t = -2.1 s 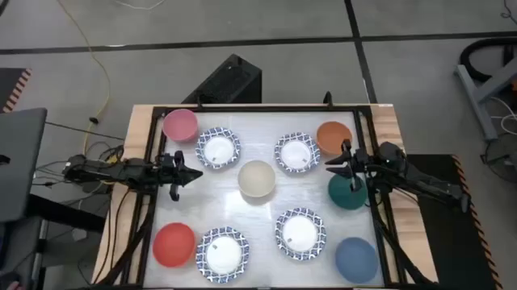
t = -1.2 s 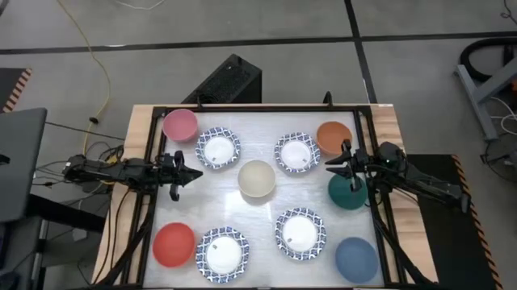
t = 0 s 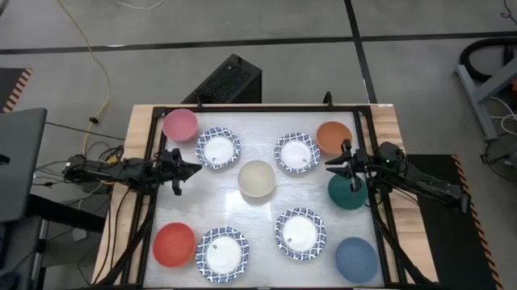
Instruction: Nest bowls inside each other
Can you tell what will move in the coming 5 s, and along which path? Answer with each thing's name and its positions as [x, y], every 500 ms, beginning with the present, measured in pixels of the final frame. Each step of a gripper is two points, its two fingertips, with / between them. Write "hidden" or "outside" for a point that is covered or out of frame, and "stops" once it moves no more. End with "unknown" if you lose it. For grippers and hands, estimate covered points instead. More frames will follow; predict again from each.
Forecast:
robot's left gripper: [202, 167]/[202, 167] [199, 157]/[199, 157] [182, 141]/[180, 142] [180, 127]/[178, 129] [180, 116]/[180, 117] [180, 115]/[180, 116] [185, 115]/[186, 124] [172, 112]/[174, 122] [181, 120]/[184, 131] [188, 122]/[193, 133] [189, 123]/[195, 134]
robot's right gripper: [325, 169]/[324, 163] [324, 161]/[324, 155] [326, 161]/[325, 154] [399, 153]/[397, 144] [407, 149]/[404, 141] [379, 120]/[376, 115] [345, 105]/[346, 95] [310, 133]/[312, 124] [291, 168]/[293, 158] [293, 175]/[294, 166] [294, 172]/[295, 162]

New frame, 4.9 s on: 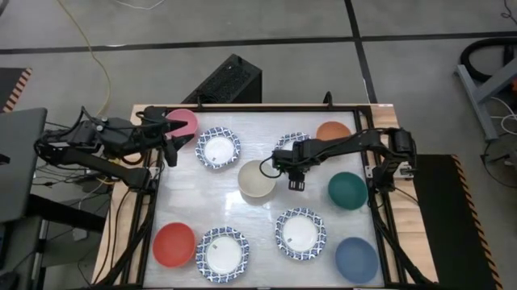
blue patterned paper plate: [296, 152] [296, 146] [296, 150] [297, 150] [297, 149] [296, 148] [292, 150] [292, 181] [295, 206] [298, 215] [301, 223]
robot's left gripper: [189, 123]/[195, 134] [189, 122]/[195, 133] [192, 124]/[199, 135] [201, 133]/[207, 144] [202, 136]/[207, 147] [202, 136]/[207, 147] [202, 136]/[207, 147] [202, 136]/[207, 147] [200, 147]/[204, 158] stops
robot's right gripper: [294, 175]/[295, 165] [294, 166]/[295, 165] [288, 169]/[288, 169] [293, 171]/[295, 160] [289, 171]/[290, 161] [297, 166]/[299, 158] [291, 166]/[291, 166] [304, 199]/[304, 199] [306, 226]/[306, 225] [309, 238]/[309, 238] [313, 244]/[312, 244]

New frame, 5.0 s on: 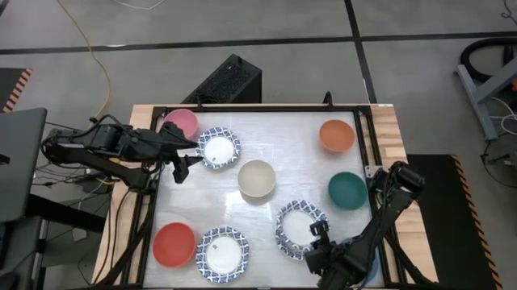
robot's left gripper: [199, 146]/[204, 157] [200, 146]/[204, 158] [200, 146]/[204, 158] [200, 151]/[204, 163] [212, 162]/[213, 175] [214, 158]/[216, 170] [211, 162]/[212, 173] [210, 160]/[212, 171] [212, 168]/[213, 169] stops
robot's right gripper: [313, 244]/[312, 244] [312, 244]/[312, 244] [308, 252]/[307, 247] [306, 259]/[304, 248] [303, 261]/[304, 248] [302, 262]/[305, 249] [300, 259]/[303, 247] [297, 258]/[301, 246] [294, 259]/[298, 247] [282, 240]/[289, 234] [281, 225]/[288, 220]

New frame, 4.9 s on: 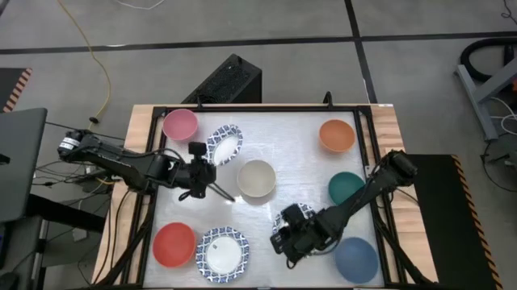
blue patterned paper plate: [223, 145] [223, 144] [225, 143] [231, 146] [236, 152] [256, 173] [278, 199] [293, 221] [293, 223] [295, 226] [297, 229]
robot's left gripper: [214, 166]/[214, 166] [210, 163]/[210, 163] [216, 158]/[216, 158] [218, 158]/[218, 158] [224, 165]/[224, 166] [220, 162]/[221, 169] [194, 144]/[197, 156] [191, 143]/[195, 154] [195, 145]/[199, 156] [194, 143]/[198, 154] [193, 141]/[198, 152]
robot's right gripper: [278, 232]/[285, 228] [284, 168]/[290, 166] [252, 143]/[261, 141] [248, 144]/[256, 143] [254, 143]/[254, 143] [271, 156]/[271, 156] [304, 197]/[305, 197] [310, 219]/[310, 219] [315, 224]/[315, 224] [325, 223]/[325, 223] [324, 227]/[324, 227]

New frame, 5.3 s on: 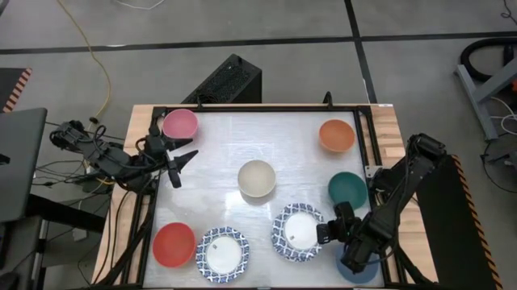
robot's left gripper: [193, 139]/[198, 150] [193, 139]/[198, 150] [193, 139]/[198, 150] [194, 140]/[199, 151] [195, 144]/[199, 155] [198, 152]/[201, 163] [203, 191]/[203, 201] [209, 216]/[208, 226] [221, 230]/[218, 239] [221, 222]/[219, 231] [223, 224]/[221, 233]
robot's right gripper: [320, 226]/[320, 226] [317, 234]/[318, 234] [316, 234]/[319, 234] [315, 234]/[324, 232] [311, 237]/[318, 236] [313, 233]/[319, 232] [305, 223]/[311, 222] stops

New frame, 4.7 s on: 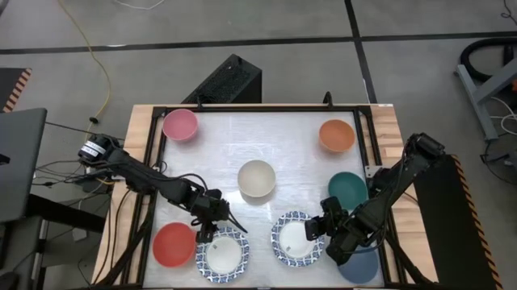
blue patterned paper plate: [222, 255] [222, 255] [230, 245] [238, 236] [253, 218] [269, 198] [283, 185] [286, 194] [290, 204] [295, 220] [296, 231]
robot's left gripper: [221, 220]/[220, 230] [221, 227]/[219, 236] [218, 230]/[218, 232] [231, 220]/[231, 220] [251, 205]/[251, 205] [261, 189]/[261, 189] [263, 174]/[263, 174] [264, 172]/[264, 172] [262, 172]/[266, 178] [254, 176]/[259, 188] [252, 168]/[256, 180]
robot's right gripper: [305, 222]/[311, 220] [305, 223]/[310, 221] [304, 222]/[309, 221] [302, 219]/[308, 218] [312, 202]/[315, 200] [312, 196]/[316, 192] [299, 190]/[307, 184] [301, 183]/[302, 183] [307, 192]/[307, 192] [315, 217]/[315, 217] [317, 230]/[317, 230]

